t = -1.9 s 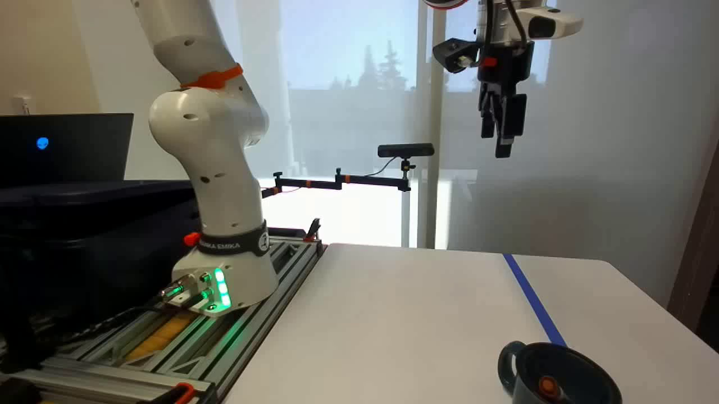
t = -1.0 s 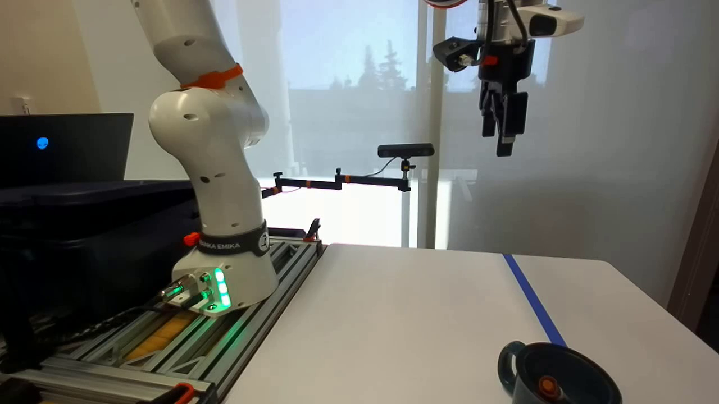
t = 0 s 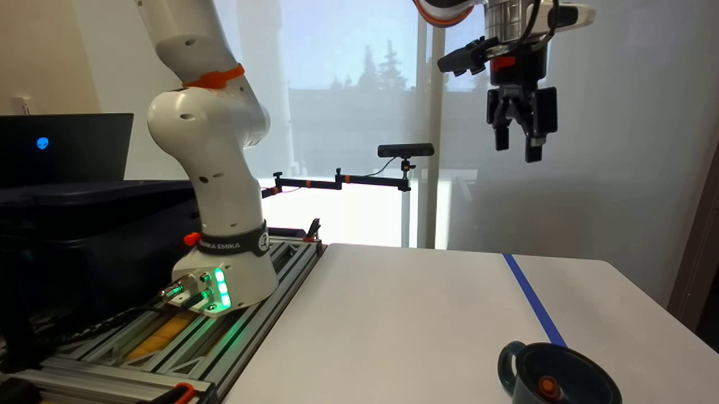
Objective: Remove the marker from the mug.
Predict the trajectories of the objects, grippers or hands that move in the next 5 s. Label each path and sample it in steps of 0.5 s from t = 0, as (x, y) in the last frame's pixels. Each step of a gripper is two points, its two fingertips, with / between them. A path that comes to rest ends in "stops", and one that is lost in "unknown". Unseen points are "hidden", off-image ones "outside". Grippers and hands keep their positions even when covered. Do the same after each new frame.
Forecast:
gripper: (532, 162)/(503, 151) (572, 199)/(522, 194) (568, 255)/(512, 241) (565, 312)/(499, 285) (562, 312)/(497, 285) (563, 315)/(495, 286) (591, 346)/(514, 306) (591, 373)/(534, 338) (584, 382)/(532, 346) (580, 387)/(537, 355) (577, 399)/(540, 368)

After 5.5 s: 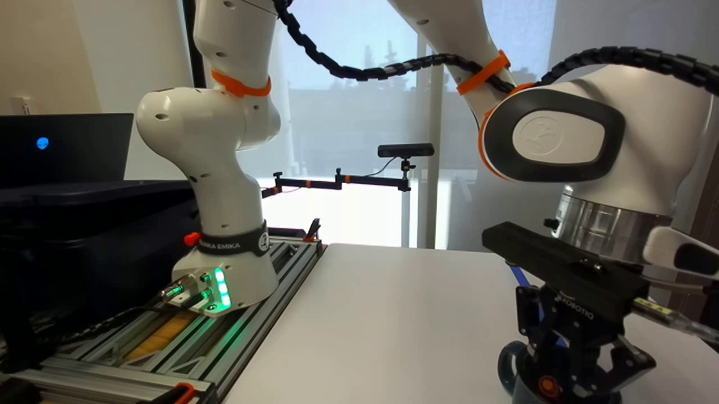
marker with orange-red cap: (559, 396) (565, 388) (579, 366) (591, 292) (538, 266) (498, 269) (465, 283) (451, 298) (439, 313) (432, 327) (437, 337)
dark teal mug: (562, 382) (567, 381) (575, 380) stops
gripper: outside/(535, 380) (555, 402)/(541, 389) (579, 375)/(563, 363) (595, 298)/(578, 290) (537, 269)/(526, 262) (497, 273)/(488, 268) (463, 288)/(456, 282) (448, 303)/(441, 297) (434, 323)/(427, 316) (435, 330)/(422, 319) (451, 336)/(417, 309)

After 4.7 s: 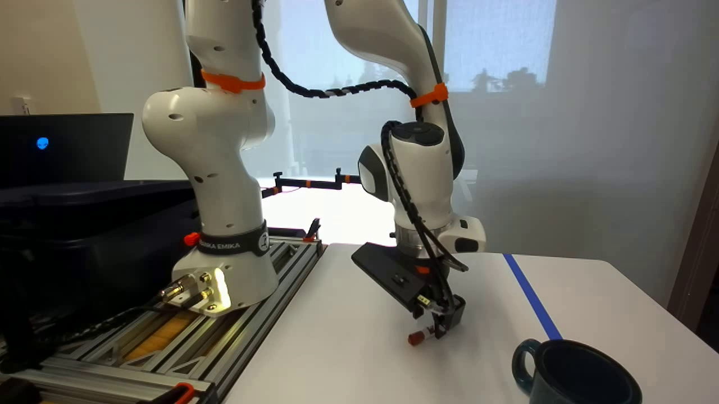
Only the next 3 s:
gripper: (439, 333)/(418, 316) (456, 336)/(419, 309) (465, 355)/(424, 328) (490, 347)/(445, 320) (502, 315)/(465, 285) (505, 309)/(470, 279) (505, 309)/(470, 279)

